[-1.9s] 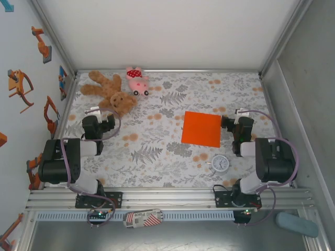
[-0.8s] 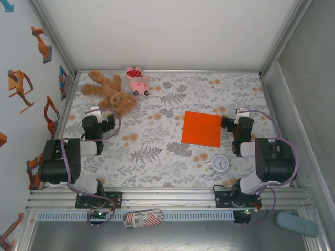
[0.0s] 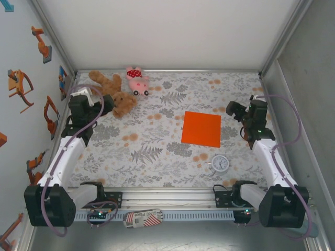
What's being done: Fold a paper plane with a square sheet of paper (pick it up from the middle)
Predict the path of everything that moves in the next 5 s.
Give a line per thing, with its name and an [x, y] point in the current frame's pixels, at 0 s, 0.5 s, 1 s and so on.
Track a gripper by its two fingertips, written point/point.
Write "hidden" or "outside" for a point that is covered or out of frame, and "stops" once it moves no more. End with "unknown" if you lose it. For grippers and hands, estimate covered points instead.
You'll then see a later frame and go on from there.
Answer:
orange paper sheet: [202, 129] [202, 129] [200, 129] [190, 130] [182, 130] [174, 131] [165, 131] [165, 131] [164, 129] [161, 128] [158, 129]
robot's left gripper: [92, 104]/[109, 98] [113, 110]/[126, 104] [122, 111]/[134, 104] [126, 115]/[138, 107] [138, 121]/[149, 115] [149, 125]/[159, 118] [151, 128]/[161, 121] [151, 128]/[162, 121] [150, 128]/[162, 121] [151, 128]/[162, 121] [152, 129]/[160, 125]
robot's right gripper: [232, 105]/[249, 113] [211, 113]/[222, 123] [201, 115]/[212, 123] [189, 118]/[200, 126] [167, 117]/[176, 123] [175, 120]/[183, 122] [176, 125]/[182, 127] [176, 125]/[182, 127] [173, 124]/[178, 126] [167, 125]/[171, 127] [162, 126]/[165, 128]

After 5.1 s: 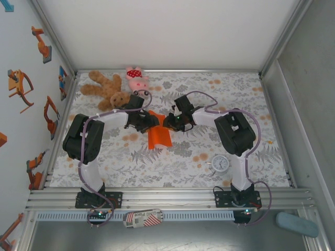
orange paper sheet: [159, 129] [156, 116] [156, 105] [156, 104] [157, 105] [157, 107] [176, 103] [178, 119] [174, 126] [168, 125] [168, 125]
robot's left gripper: [152, 129]/[159, 125] [154, 113]/[158, 111] [156, 102]/[158, 100] [155, 101]/[157, 99] [154, 104]/[156, 102] [153, 105]/[156, 103] [136, 110]/[146, 103] [132, 114]/[143, 107] [139, 122]/[150, 114] [150, 128]/[160, 122] [157, 126]/[164, 123]
robot's right gripper: [163, 126]/[167, 128] [173, 105]/[179, 110] [164, 104]/[169, 109] [160, 106]/[164, 110] [162, 105]/[164, 107] [164, 106]/[164, 107] [181, 101]/[181, 101] [177, 107]/[177, 107] [165, 117]/[165, 117] [168, 121]/[168, 121] [170, 122]/[170, 122]

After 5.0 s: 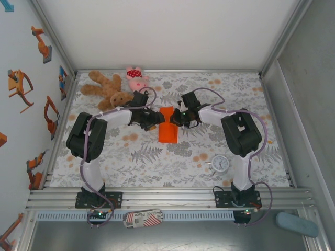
robot's right gripper: [170, 122]/[170, 122] [171, 124]/[171, 124] [181, 121]/[185, 123] [183, 123]/[190, 126] [183, 122]/[189, 125] [184, 123]/[190, 126] [184, 122]/[189, 126] [178, 125]/[181, 127] [174, 127]/[175, 127] [173, 128]/[173, 128] [172, 129]/[172, 129]

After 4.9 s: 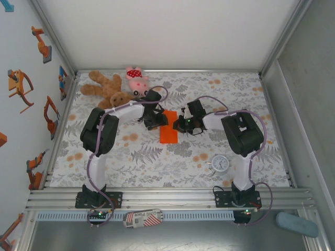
robot's left gripper: [158, 129]/[166, 127] [156, 124]/[163, 122] [167, 129]/[169, 128] [169, 131]/[169, 131] [168, 131]/[168, 131] [157, 134]/[157, 134] [166, 123]/[166, 123] [165, 130]/[165, 130] [156, 126]/[156, 126] [166, 124]/[167, 124] [158, 123]/[159, 122]

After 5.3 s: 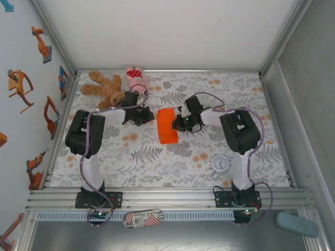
robot's left gripper: [154, 119]/[155, 119] [163, 120]/[163, 119] [153, 115]/[153, 115] [164, 114]/[164, 114] [158, 112]/[158, 112] [157, 110]/[158, 109] [166, 132]/[167, 131] [163, 135]/[164, 135] [157, 132]/[158, 131] [165, 138]/[166, 138] [153, 147]/[153, 147]

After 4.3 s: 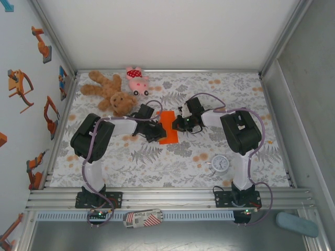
robot's left gripper: [166, 138]/[167, 137] [158, 145]/[159, 145] [154, 136]/[156, 135] [162, 128]/[165, 126] [164, 128]/[168, 126] [162, 130]/[166, 128] stops
robot's right gripper: [173, 131]/[173, 131] [173, 131]/[173, 131] [173, 130]/[173, 130] [180, 122]/[184, 124] [184, 129]/[191, 134] [180, 132]/[186, 136] [176, 142]/[180, 145] [176, 144]/[180, 146] [175, 144]/[178, 145] stops

